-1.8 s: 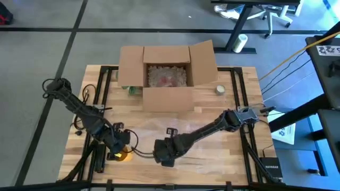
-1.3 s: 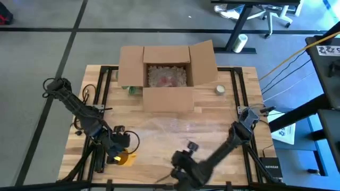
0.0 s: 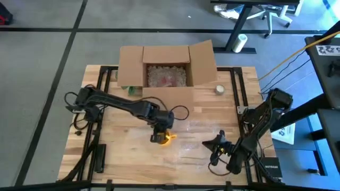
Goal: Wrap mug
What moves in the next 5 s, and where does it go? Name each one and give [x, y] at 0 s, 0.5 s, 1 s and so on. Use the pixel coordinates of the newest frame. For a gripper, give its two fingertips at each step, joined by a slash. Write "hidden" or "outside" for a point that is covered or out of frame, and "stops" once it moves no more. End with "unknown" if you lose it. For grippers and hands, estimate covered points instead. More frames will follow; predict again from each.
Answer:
left gripper: [164, 136]/[160, 138] [166, 135]/[163, 137] [163, 139]/[159, 140] [165, 138]/[159, 139] [167, 134]/[160, 137] [159, 131]/[156, 136] [148, 124]/[148, 128] [147, 127]/[147, 128] [146, 128]/[146, 129] stops
right gripper: [202, 142]/[202, 143] [200, 142]/[200, 143] [199, 142]/[199, 143] [199, 143]/[199, 144] [199, 143]/[199, 144] [199, 145]/[199, 146] [200, 151]/[200, 152] [210, 154]/[211, 156] [223, 158]/[224, 160] [214, 156]/[215, 157] [205, 154]/[206, 155]

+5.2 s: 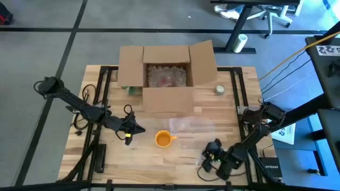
clear bubble wrap sheet: [175, 144] [172, 142] [166, 142] [160, 142] [158, 143] stops
left gripper: [146, 130]/[146, 131] [145, 132]/[145, 133] [144, 135]/[144, 136] [143, 137]/[143, 138] [141, 140]/[141, 141] [142, 138]/[142, 139] [143, 140]/[143, 141] [144, 141]/[144, 142] [146, 143]/[146, 144] [150, 141]/[150, 144] [153, 140]/[153, 143]
right gripper: [202, 153]/[202, 154] [186, 142]/[186, 143] [169, 143]/[170, 145] [152, 147]/[154, 149] [149, 152]/[151, 154] [154, 145]/[156, 148] [154, 143]/[156, 146] [154, 141]/[157, 144] [154, 139]/[157, 143] [154, 141]/[158, 144] [155, 142]/[158, 146]

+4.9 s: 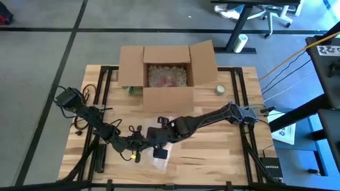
clear bubble wrap sheet: [156, 144] [156, 144] [155, 145] [157, 148] [159, 148] [161, 148] [159, 150] [157, 152] stops
left gripper: [154, 140]/[154, 144] [148, 140]/[148, 142] [143, 139]/[143, 140] [144, 133]/[144, 135] [151, 136]/[151, 138] [155, 142]/[155, 144] [152, 147]/[152, 149] [150, 151]/[149, 153] [145, 155]/[145, 157] [145, 152]/[144, 154] [142, 157]/[141, 158]
right gripper: [155, 142]/[158, 145] [154, 143]/[157, 147] [154, 145]/[156, 148] [155, 150]/[157, 152] [155, 148]/[157, 151] [157, 146]/[159, 148] [156, 147]/[158, 150] [155, 149]/[157, 151] [153, 147]/[155, 150] [151, 146]/[154, 148] [153, 143]/[156, 146]

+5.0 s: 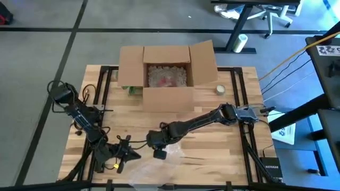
left gripper: [142, 157]/[141, 158] [141, 153]/[141, 154] [141, 153]/[141, 154] [141, 152]/[141, 153] [140, 152]/[140, 153] [140, 152]/[139, 153] [134, 151]/[134, 152] [129, 149]/[129, 150] [132, 148]/[131, 149] [135, 147]/[134, 149] [140, 146]/[140, 148]
right gripper: [153, 143]/[156, 146] [161, 141]/[165, 143] [164, 139]/[168, 142] [166, 137]/[171, 141] [166, 135]/[170, 140] [166, 137]/[169, 141] stops

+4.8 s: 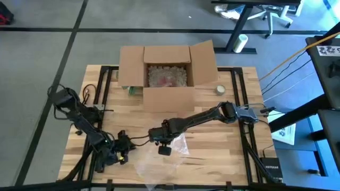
clear bubble wrap sheet: [161, 150] [164, 149] [167, 148] [169, 146] [168, 145] [169, 144] [170, 143] [170, 145] stops
left gripper: [137, 146]/[136, 148] [145, 145]/[145, 147] [148, 143]/[147, 144] [154, 133]/[153, 134] [156, 131]/[156, 133] [153, 134]/[153, 138] [149, 136]/[148, 142] [153, 135]/[153, 141] [157, 131]/[157, 138] [155, 134]/[154, 141] [144, 139]/[145, 145]

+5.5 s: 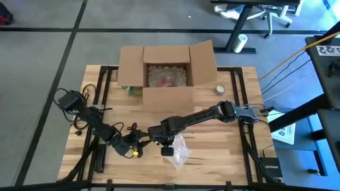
clear bubble wrap sheet: [172, 145] [172, 146] [173, 147] [173, 147] [173, 147] [174, 148] [169, 150] [166, 150] stops
left gripper: [151, 134]/[152, 141] [157, 132]/[157, 141] [159, 131]/[159, 141] [159, 131]/[159, 142] [155, 135]/[155, 143] [149, 138]/[150, 144] [148, 140]/[149, 147] [150, 141]/[150, 148] [150, 143]/[150, 150] [152, 143]/[152, 150] [154, 140]/[154, 148]
right gripper: [167, 137]/[169, 141] [166, 138]/[169, 141] [165, 137]/[168, 141] [165, 137]/[167, 141] [166, 138]/[168, 141] [168, 139]/[170, 142] [167, 139]/[169, 142] [164, 139]/[167, 142] [162, 141]/[164, 144] stops

